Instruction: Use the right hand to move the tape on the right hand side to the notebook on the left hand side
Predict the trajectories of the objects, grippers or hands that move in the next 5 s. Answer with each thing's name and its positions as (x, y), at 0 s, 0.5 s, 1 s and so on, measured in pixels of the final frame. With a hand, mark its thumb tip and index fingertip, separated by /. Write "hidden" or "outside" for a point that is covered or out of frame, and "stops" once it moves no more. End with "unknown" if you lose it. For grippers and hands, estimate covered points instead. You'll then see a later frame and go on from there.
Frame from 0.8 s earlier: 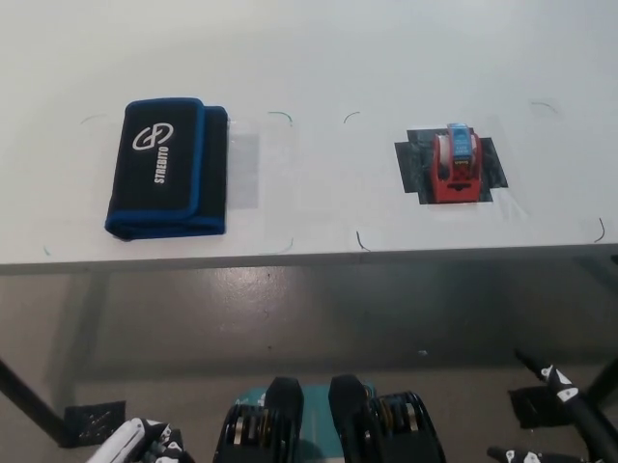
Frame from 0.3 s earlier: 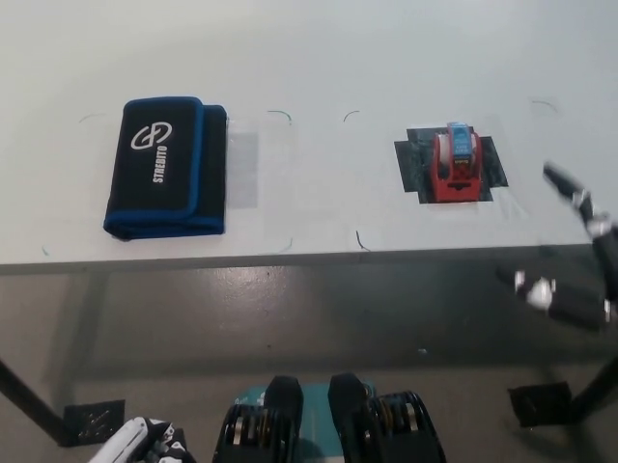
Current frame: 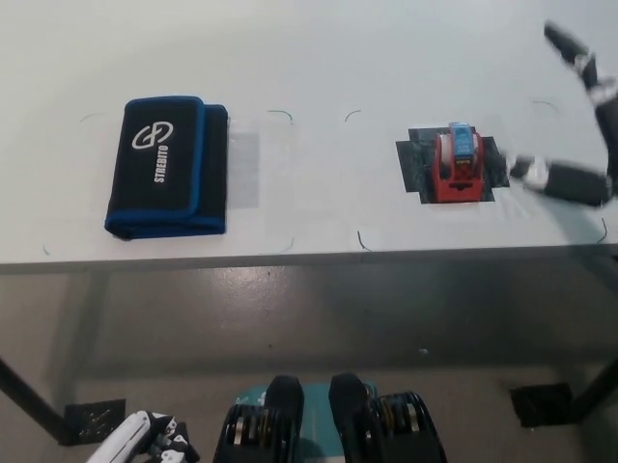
red tape dispenser: (457, 165) (457, 165) (457, 165) (457, 165) (454, 164) (411, 163) (354, 165) (335, 166) (334, 166) (328, 167) (317, 169)
left robot hand: (192, 461)/(199, 457) (195, 461)/(201, 456) (197, 461)/(204, 456) (199, 461)/(205, 455) (197, 460)/(204, 455) (197, 453)/(204, 446) (197, 446)/(204, 440) stops
right robot hand: (502, 160)/(547, 27) (487, 130)/(536, 33) (473, 119)/(518, 51) (456, 176)/(496, 120) (448, 189)/(490, 137) (386, 171)/(428, 115) (340, 165)/(380, 103) (339, 172)/(376, 111) (336, 180)/(373, 122) (317, 186)/(355, 132) (304, 188)/(343, 133)

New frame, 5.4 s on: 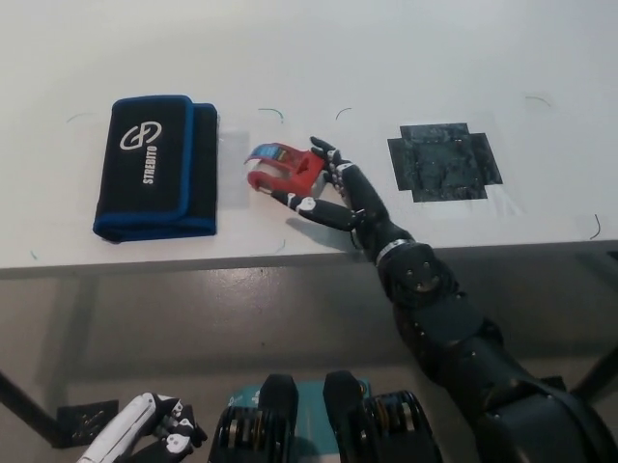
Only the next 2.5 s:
red tape dispenser: (286, 172) (249, 184) (249, 191) stops
left robot hand: (198, 444)/(206, 437) (197, 443)/(205, 435) (196, 444)/(205, 436) (195, 441)/(203, 435) (195, 441)/(203, 434) (190, 424)/(199, 415)
right robot hand: (269, 192)/(311, 139) (229, 210)/(265, 153) (230, 210)/(262, 145) (316, 178)/(350, 97) (393, 210)/(431, 104) (465, 377)/(503, 264)

